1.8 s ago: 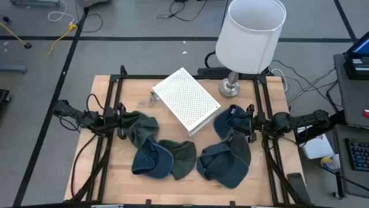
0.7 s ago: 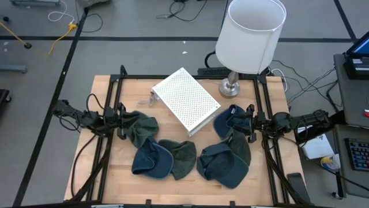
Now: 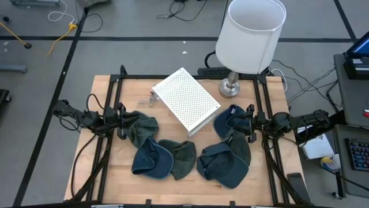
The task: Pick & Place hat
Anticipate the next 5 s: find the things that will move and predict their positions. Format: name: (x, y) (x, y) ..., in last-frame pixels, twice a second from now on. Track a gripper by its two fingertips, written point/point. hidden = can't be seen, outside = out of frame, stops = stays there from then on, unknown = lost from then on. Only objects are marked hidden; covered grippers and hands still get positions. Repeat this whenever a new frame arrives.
robot's right gripper: (232, 126)/(232, 118) (233, 124)/(233, 116) (234, 112)/(237, 105) (228, 105)/(233, 103) (222, 119)/(228, 118) (230, 137)/(238, 133) (248, 150)/(255, 144) (250, 151)/(255, 145) (242, 150)/(248, 143) (243, 152)/(248, 145) (241, 159)/(246, 152)

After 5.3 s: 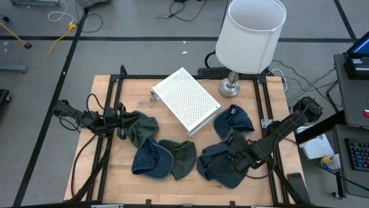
blue baseball cap: (223, 166) (223, 166) (222, 166) (219, 163) (205, 151) (187, 138) (173, 124) (170, 118) (171, 120) (175, 127) (179, 135)
robot's right gripper: (240, 164)/(244, 157) (241, 165)/(244, 160) (242, 164)/(242, 163) (241, 164)/(241, 164) (224, 152)/(224, 152) (208, 139)/(208, 139) (191, 127)/(191, 127) (185, 120)/(185, 120) (185, 120)/(185, 120) (185, 123)/(185, 123) (190, 122)/(190, 122)

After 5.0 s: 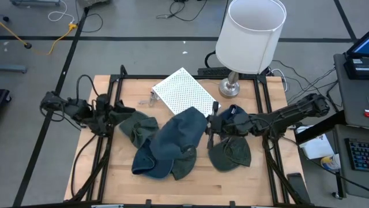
blue baseball cap: (179, 135) (184, 135) (185, 139) (186, 142) (187, 146) (186, 144) (186, 143) (186, 142) (186, 142) (184, 142) (179, 135)
robot's left gripper: (137, 111)/(133, 115) (150, 118)/(146, 124) (169, 128)/(167, 131) (172, 129)/(172, 132) (174, 134)/(174, 138) (176, 139)/(176, 143) (177, 132)/(178, 136) (177, 134)/(177, 138) (177, 134)/(177, 137) (177, 130)/(177, 130) (170, 122)/(170, 122)
robot's right gripper: (190, 122)/(190, 122) (196, 121)/(196, 121) (197, 127)/(197, 127) (199, 130)/(199, 130) (199, 129)/(199, 129) (199, 126)/(199, 126) (199, 129)/(199, 129) (198, 126)/(198, 126) (198, 126)/(198, 125) (198, 127)/(198, 127) (205, 150)/(204, 143)

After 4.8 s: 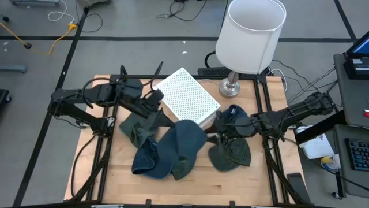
blue baseball cap: (182, 142) (175, 125) (170, 109) (169, 95) (179, 91) (186, 92) (189, 95) (189, 96) (189, 95) (189, 91) (187, 92)
robot's left gripper: (174, 124)/(174, 124) (167, 115)/(167, 115) (161, 91)/(161, 91) (163, 75)/(163, 75) (168, 69)/(168, 69) (183, 79)/(183, 79) (183, 81)/(183, 81) (189, 86)/(189, 86) (190, 87)/(190, 87) (184, 77)/(184, 77) (185, 80)/(185, 80)
robot's right gripper: (200, 140)/(200, 135) (207, 155)/(206, 148) (203, 143)/(203, 136) (200, 136)/(201, 129) (199, 124)/(201, 116) (192, 114)/(193, 106) (196, 95)/(200, 89) (193, 92)/(198, 86) (193, 91)/(198, 85) (204, 102)/(209, 95) (199, 107)/(206, 98)

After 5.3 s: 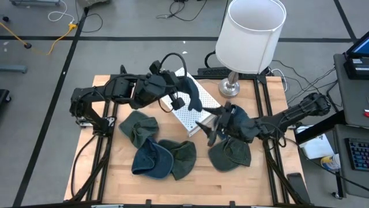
blue baseball cap: (186, 92) (190, 96) (193, 99) (195, 104) (209, 121) (218, 136) (214, 136) (210, 135) (207, 135) (201, 130) (185, 110)
robot's left gripper: (184, 77)/(184, 77) (187, 81)/(187, 81) (189, 83)/(189, 83) (190, 87)/(190, 88) (181, 100)/(181, 104) (187, 109)/(185, 115) (194, 114)/(191, 121) (195, 120)/(193, 128) (197, 121)/(196, 128) (192, 112)/(193, 113) (186, 90)/(187, 91)
robot's right gripper: (195, 121)/(202, 109) (197, 115)/(205, 105) (204, 109)/(211, 101) (207, 106)/(207, 106) (224, 118)/(224, 118) (223, 128)/(223, 128) (215, 128)/(215, 128) (214, 128)/(214, 128) (214, 128)/(214, 128) (214, 133)/(215, 131) (222, 157)/(219, 150)

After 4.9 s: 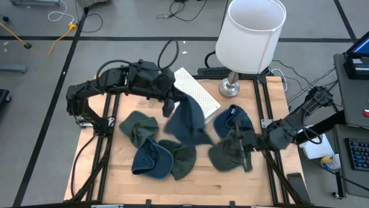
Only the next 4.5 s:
blue baseball cap: (187, 120) (179, 83) (173, 74) (172, 72) (174, 78) (175, 82) stops
robot's left gripper: (187, 95)/(187, 96) (178, 70)/(179, 71) (163, 51)/(164, 51) (164, 54)/(166, 55) (172, 69)/(173, 70) (176, 77)/(177, 78) (178, 82)/(182, 83) (181, 89)/(190, 91) (178, 85)/(186, 91) (160, 68)/(165, 77)
robot's right gripper: (220, 153)/(218, 146) (222, 159)/(220, 151) (220, 148)/(219, 140) (219, 139)/(220, 131) stops

